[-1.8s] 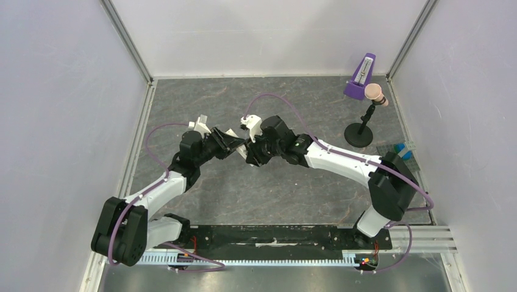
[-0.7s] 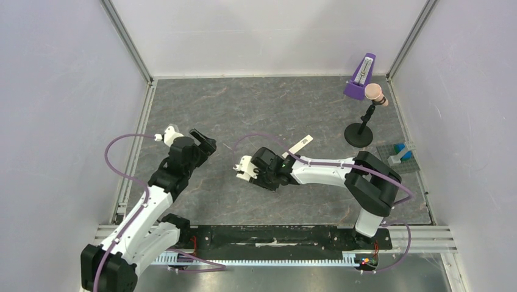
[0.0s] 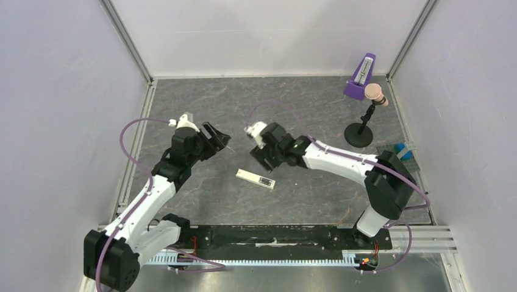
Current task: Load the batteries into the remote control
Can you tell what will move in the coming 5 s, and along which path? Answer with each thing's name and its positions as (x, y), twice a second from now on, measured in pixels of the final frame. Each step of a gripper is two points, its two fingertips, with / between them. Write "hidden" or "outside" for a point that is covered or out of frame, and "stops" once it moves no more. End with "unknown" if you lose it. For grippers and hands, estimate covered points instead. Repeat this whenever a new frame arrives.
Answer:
flat white battery cover: hidden (297, 147) (297, 147) (296, 148) (296, 150) (294, 153) (292, 156) (290, 159) stops
robot's left gripper: (215, 146)/(229, 137) (249, 156)/(261, 149) (267, 155)/(278, 148) (270, 159)/(280, 152) (274, 157)/(283, 151) (284, 157)/(291, 154) (278, 158)/(283, 156) (259, 146)/(266, 142) (252, 147)/(259, 144) (254, 152)/(262, 149) (255, 152)/(263, 149)
robot's right gripper: (265, 164)/(276, 152) (296, 128)/(308, 126) (303, 129)/(316, 128) (301, 137)/(314, 137) (302, 139)/(311, 140) (295, 137)/(302, 138) (287, 142)/(301, 142) (288, 166)/(301, 163) (288, 166)/(294, 165) (287, 166)/(293, 165) (288, 174)/(300, 170)

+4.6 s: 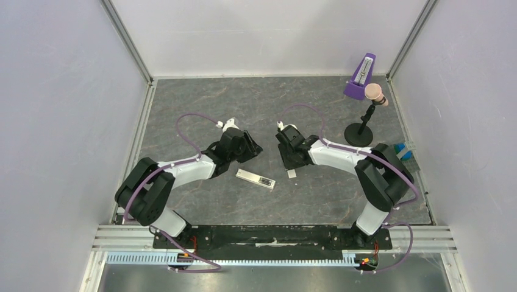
robot's left gripper: (254, 152)/(262, 149) (255, 152)/(263, 149) (255, 152)/(263, 149) (261, 155)/(271, 150) (265, 157)/(275, 152) (265, 156)/(276, 152) (267, 155)/(277, 150) (271, 155)/(281, 150) (271, 154)/(281, 149) (268, 152)/(278, 147) (263, 152)/(274, 148)

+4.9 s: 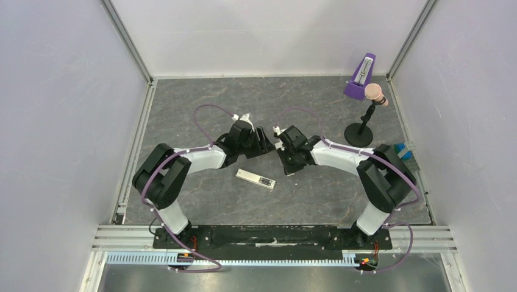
flat white battery cover: (284, 159) (284, 160) (284, 158) (283, 156) (283, 156) (284, 158) (280, 161) (277, 167) (276, 175) (273, 180) (272, 182)
robot's left gripper: (263, 151)/(274, 148) (263, 148)/(273, 146) (272, 140)/(281, 138) (277, 140)/(286, 139) (279, 142)/(285, 141) (275, 146)/(281, 145) (270, 146)/(276, 145) (264, 153)/(271, 152) (263, 163)/(270, 164) (258, 186)/(265, 187) (256, 182)/(265, 182)
robot's right gripper: (286, 173)/(289, 172) (292, 178)/(297, 176) (289, 174)/(300, 174) (283, 171)/(292, 178) (284, 170)/(291, 176) (288, 170)/(295, 175) (282, 175)/(289, 179) (280, 180)/(288, 183) stops

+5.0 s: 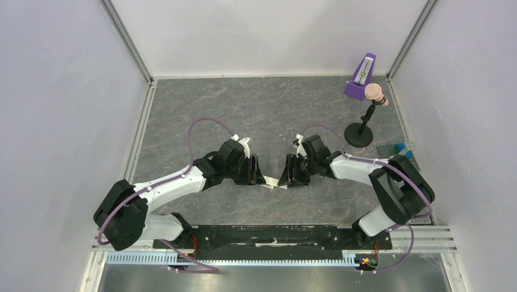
flat white battery cover: (272, 182) (268, 192) (265, 200) (265, 200) (265, 200) (265, 199) (267, 196) (272, 191) (273, 186) (271, 173) (268, 154)
robot's left gripper: (256, 182)/(265, 182) (254, 178)/(263, 177) (253, 181)/(261, 180) (236, 204)/(247, 202) (243, 209)/(253, 203) (247, 205)/(255, 200) (248, 200)/(257, 195) (260, 186)/(268, 182) (265, 184)/(270, 182) (266, 177)/(266, 177) (258, 146)/(258, 146)
robot's right gripper: (279, 184)/(287, 186) (277, 183)/(285, 185) (277, 183)/(285, 184) (276, 186)/(285, 184) (279, 188)/(287, 186) (276, 191)/(283, 189) (279, 192)/(285, 190) (280, 192)/(287, 191) (281, 191)/(287, 190) (279, 186)/(291, 185) (274, 155)/(283, 160)

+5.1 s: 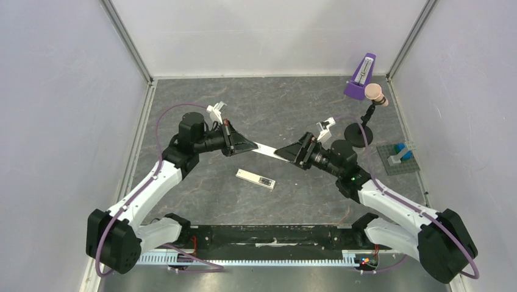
flat white battery cover: (267, 151) (270, 148) (267, 147) (266, 153) (256, 174) stops
robot's left gripper: (257, 146)/(257, 146) (256, 142)/(256, 142) (253, 142)/(253, 142) (239, 151)/(247, 143) (219, 177)/(230, 170) (220, 176)/(231, 168) (222, 173)/(233, 166) (225, 177)/(236, 169) (228, 177)/(238, 170) (230, 177)/(239, 171) (234, 177)/(241, 172)
robot's right gripper: (275, 151)/(282, 156) (277, 145)/(278, 148) (276, 149)/(277, 149) (279, 154)/(279, 154) (269, 175)/(269, 175) (264, 175)/(264, 175) (263, 176)/(263, 177) stops

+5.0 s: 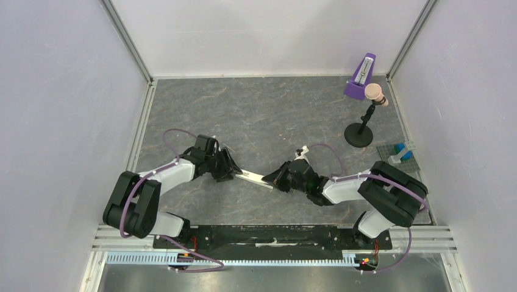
robot's left gripper: (234, 177)/(241, 172) (236, 176)/(242, 173) (237, 175)/(242, 173) (238, 175)/(243, 172) (238, 174)/(243, 171) (236, 168)/(240, 167) (228, 165)/(236, 163) (225, 152)/(236, 150) (232, 161)/(243, 160) (236, 165)/(245, 164) (237, 164)/(244, 164)
robot's right gripper: (264, 179)/(265, 179) (265, 179)/(267, 181) (266, 179)/(271, 183) (274, 185)/(279, 190) (273, 185)/(275, 187) (268, 184)/(269, 185) (266, 179)/(278, 184) (259, 167)/(273, 163) (277, 181)/(284, 176) (272, 184)/(279, 179) (271, 185)/(277, 181)

